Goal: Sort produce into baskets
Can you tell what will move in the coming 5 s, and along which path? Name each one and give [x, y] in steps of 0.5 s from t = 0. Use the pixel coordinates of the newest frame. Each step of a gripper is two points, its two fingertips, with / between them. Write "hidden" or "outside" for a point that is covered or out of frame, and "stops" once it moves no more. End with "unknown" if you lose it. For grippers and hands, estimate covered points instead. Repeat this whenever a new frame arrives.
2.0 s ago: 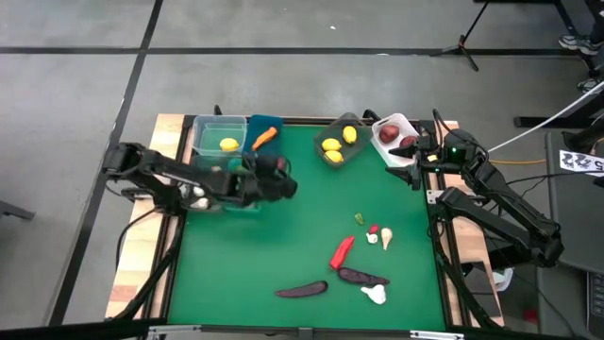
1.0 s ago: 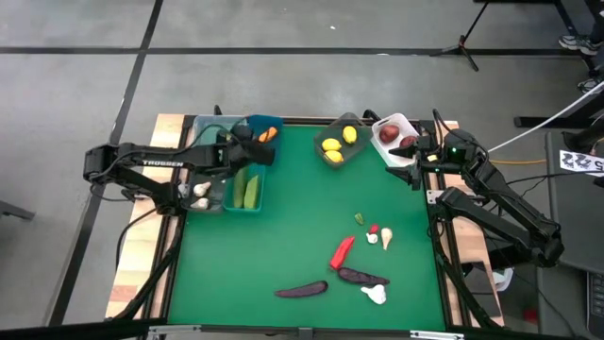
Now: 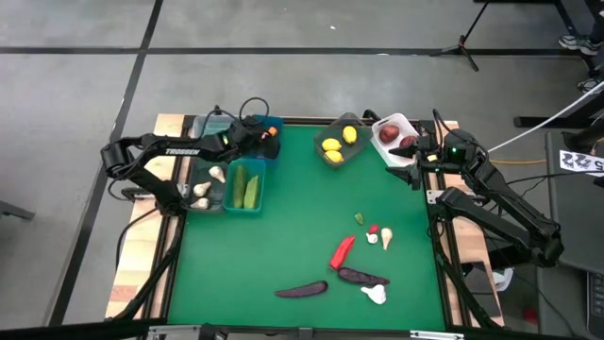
robot's left gripper: [262, 129]/[273, 135] [307, 157]/[311, 171] [346, 190]/[344, 205] [364, 206]/[361, 220] [366, 210]/[361, 224] [364, 210]/[359, 223] [366, 215]/[361, 227] [364, 218]/[362, 224] [366, 211]/[365, 217] [335, 172]/[336, 178] [279, 140]/[283, 145]

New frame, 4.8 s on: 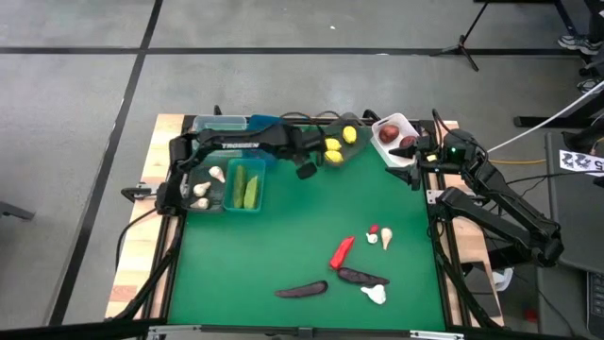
robot's left gripper: [300, 148]/[302, 153] [262, 134]/[267, 137] [263, 136]/[273, 143] [324, 168]/[328, 182] [359, 201]/[359, 217] [376, 217]/[374, 231] [381, 225]/[377, 239] [383, 233]/[378, 246] [379, 235]/[375, 248] [377, 238]/[375, 245] [379, 238]/[377, 243]

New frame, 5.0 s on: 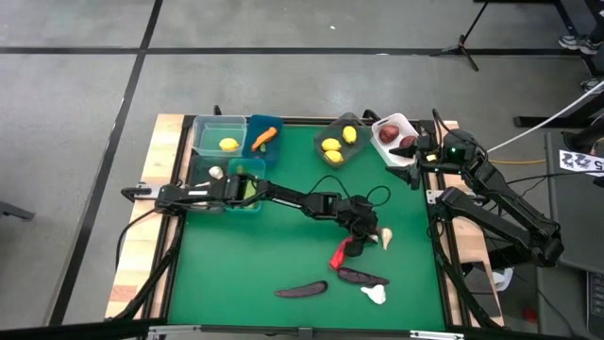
small white garlic bulb: [373, 237] [360, 210] hidden hidden hidden hidden hidden hidden [210, 194] hidden hidden
robot's left gripper: [379, 238]/[377, 243] [364, 211]/[363, 217] [304, 197]/[303, 202] [244, 175]/[249, 179] [210, 175]/[216, 176] [207, 177]/[217, 179] [261, 170]/[272, 178] [318, 173]/[326, 187] [371, 197]/[372, 215] [392, 211]/[390, 229] [397, 221]/[393, 238]

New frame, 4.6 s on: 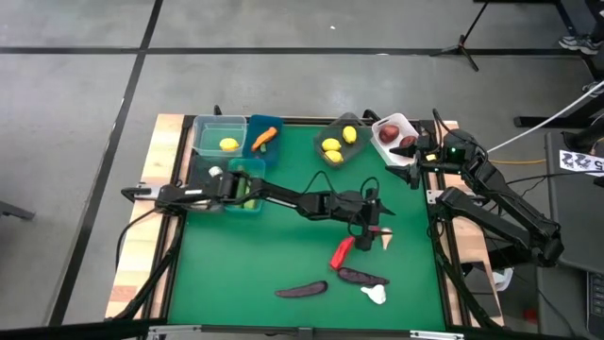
cream teardrop-shaped garlic bulb: [386, 237] [386, 237] [386, 237] [388, 238] [391, 240] [394, 240] [394, 240] [384, 234] [370, 225] [360, 219] hidden
robot's left gripper: [395, 216]/[392, 233] [395, 223]/[391, 239] [393, 228]/[389, 243] [389, 228]/[386, 243] [388, 230]/[386, 241] [388, 234]/[387, 239] [388, 236]/[388, 236] [385, 228]/[385, 228] [372, 220]/[372, 220] [356, 210]/[356, 210] [333, 200]/[333, 200]

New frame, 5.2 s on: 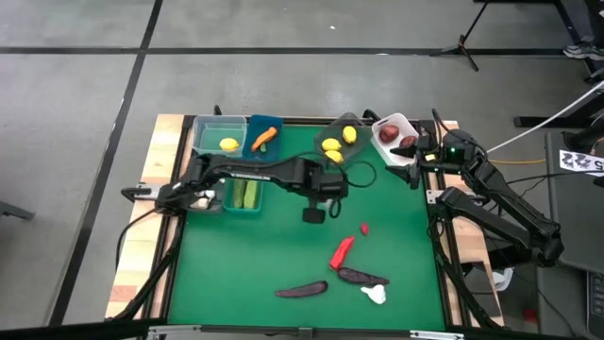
robot's left gripper: [324, 192]/[324, 192] [289, 170]/[289, 170] [247, 167]/[247, 167] [224, 168]/[224, 168] [212, 171]/[212, 171] [212, 176]/[212, 176] [213, 182]/[213, 182] [216, 182]/[221, 186] [258, 182]/[265, 192] [309, 190]/[314, 202] [339, 206]/[346, 218]

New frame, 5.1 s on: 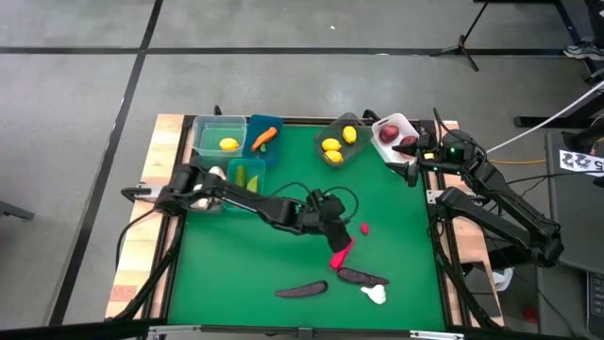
long red chili pepper: [342, 252] [342, 252] [341, 252] [341, 254] [336, 248] [310, 207] [283, 166] [268, 142] [260, 129] [255, 122] [263, 134]
robot's left gripper: [342, 210]/[349, 221] [343, 229]/[350, 240] [345, 240]/[352, 250] [346, 245]/[351, 252] [349, 246]/[350, 248] [347, 226]/[348, 227] [310, 159]/[312, 161] [253, 116]/[256, 118] [247, 97]/[250, 99] [260, 111]/[262, 112] [267, 125]/[269, 126]

